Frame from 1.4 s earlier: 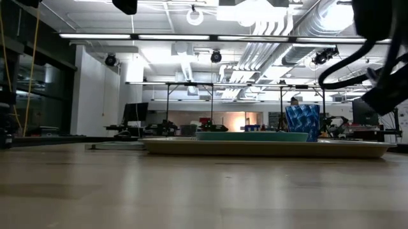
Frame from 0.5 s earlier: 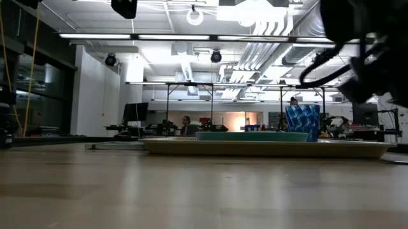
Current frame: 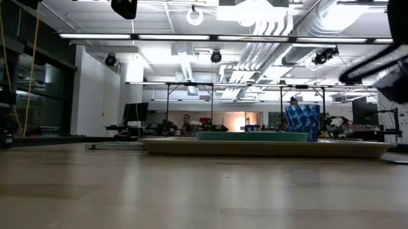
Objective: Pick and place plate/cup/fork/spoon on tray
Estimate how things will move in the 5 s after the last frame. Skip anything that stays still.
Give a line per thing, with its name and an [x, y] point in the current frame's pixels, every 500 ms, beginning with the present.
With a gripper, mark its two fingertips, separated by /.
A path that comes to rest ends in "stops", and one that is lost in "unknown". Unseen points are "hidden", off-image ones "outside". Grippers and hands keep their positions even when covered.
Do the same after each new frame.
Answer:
spoon with blue handle: [405, 162] [396, 113] [387, 64] [364, 31] [286, 67] [219, 58] [203, 53] [204, 51] [177, 53] [134, 76] [66, 155]
robot's left gripper: outside outside outside outside outside [165, 28]/outside [179, 44]/[179, 10] [177, 39]/[177, 26] [172, 59]/[172, 59] [159, 58]/[159, 58] [143, 43]/[143, 43]
robot's right gripper: outside outside outside outside [301, 74]/[301, 74] [232, 64]/[232, 64] [218, 60]/[218, 60] [214, 62]/[214, 62] [221, 65]/[217, 61] [260, 20]/[256, 14] [283, 22]/[283, 19]

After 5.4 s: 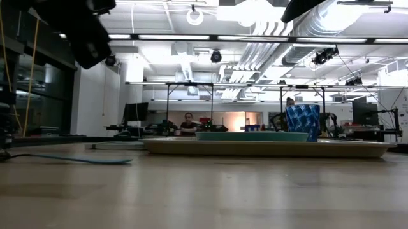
spoon with blue handle: [62, 158] [62, 158] [62, 158] [66, 139] [96, 80] [147, 38] [172, 58] [183, 74] [190, 81] [219, 78] [222, 32]
robot's left gripper: [112, 32]/[112, 32] [64, 60]/[42, 44] [51, 143]/[13, 145] [44, 153]/[39, 154] [112, 63]/[112, 63] [145, 33]/[145, 33] [162, 51]/[162, 51] [174, 62]/[174, 62] [177, 61]/[177, 62] [177, 38]/[166, 50] outside
robot's right gripper: [282, 22]/[281, 22] [280, 21]/[280, 21] [280, 21]/[280, 21] [280, 21]/[279, 21] [273, 33]/[271, 36] [211, 29]/[218, 51] [208, 49]/[215, 75] [206, 84]/[212, 99] [212, 95]/[212, 95] [247, 94]/[247, 94] [248, 71]/[248, 71]

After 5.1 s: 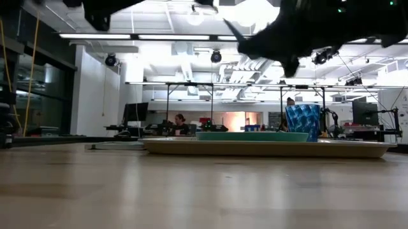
spoon with blue handle: [221, 20] [164, 3] [167, 1] [166, 1] [163, 1] [163, 1] [161, 4] [159, 26] [175, 87] [179, 119] [180, 129]
robot's left gripper: outside outside outside outside outside outside outside [159, 13]/[159, 13] [179, 88]/[179, 88] [181, 118]/[181, 118] [183, 138]/[183, 138]
robot's right gripper: [239, 50]/[239, 50] [169, 21]/[169, 21] [162, 21]/[162, 21] [171, 8]/[171, 8] [167, 16]/[167, 17] [167, 15]/[167, 15] [170, 19]/[174, 27] [180, 29]/[189, 43] [200, 28]/[208, 41] [202, 34]/[210, 47] [202, 32]/[210, 46]

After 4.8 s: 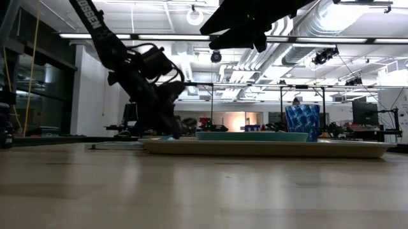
spoon with blue handle: [178, 129] [181, 128] [182, 126] [172, 123] [157, 126] [158, 124] [156, 132] [154, 136] [150, 137] [146, 138] [144, 138]
beige tray: [267, 148] [265, 148] [263, 148] [260, 148] [245, 148] [238, 148] [237, 148] [234, 148] [229, 148] [226, 148] [224, 148]
teal plate: [252, 137] [251, 137] [251, 137] [249, 137] [239, 137] [235, 137] [234, 137] [230, 137] [227, 137] stops
blue faceted cup: [303, 124] [302, 124] [302, 124] [300, 124] [293, 124] [289, 123] [289, 123] [287, 123] [285, 123] stops
flat pale grey pad: [117, 146] [116, 146] [114, 146] [104, 146] [87, 145] [81, 144] [72, 144] stops
robot's left gripper: [179, 131]/[179, 131] [189, 135]/[189, 135] [188, 123]/[188, 123] [177, 127]/[177, 127] [160, 137]/[161, 137] [167, 113]/[167, 113] [163, 138]/[163, 138] [160, 139]/[160, 139] [158, 139]/[159, 138] [159, 133]/[165, 130] [174, 58]/[176, 51]
robot's right gripper: [202, 32]/[210, 45] [202, 32]/[210, 46] [202, 32]/[209, 47] [202, 32]/[209, 47] [201, 32]/[209, 47] [201, 31]/[209, 47] [201, 31]/[209, 47] [201, 31]/[209, 47] [201, 31]/[209, 47] [201, 31]/[209, 47] [202, 13]/[208, 31]

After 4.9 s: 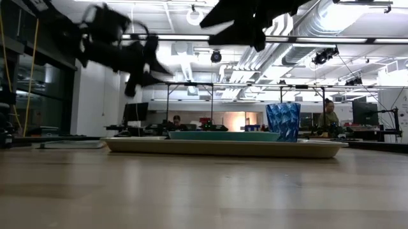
robot's left gripper: [171, 81]/[174, 76] outside outside [115, 1]/[115, 1] [91, 28]/[91, 28] [97, 30]/[97, 30] [98, 31]/[98, 31] [98, 31]/[98, 31] [91, 18]/[91, 18] [92, 31]/[91, 31] [92, 32]/[92, 32]
robot's right gripper: [201, 26]/[208, 42] outside outside outside/[245, 1] [302, 31]/[302, 31] [320, 55]/[320, 55] [291, 49]/[291, 49] [314, 43]/[314, 43] [318, 63]/[318, 63] [322, 51]/[322, 51] [321, 46]/[321, 46]

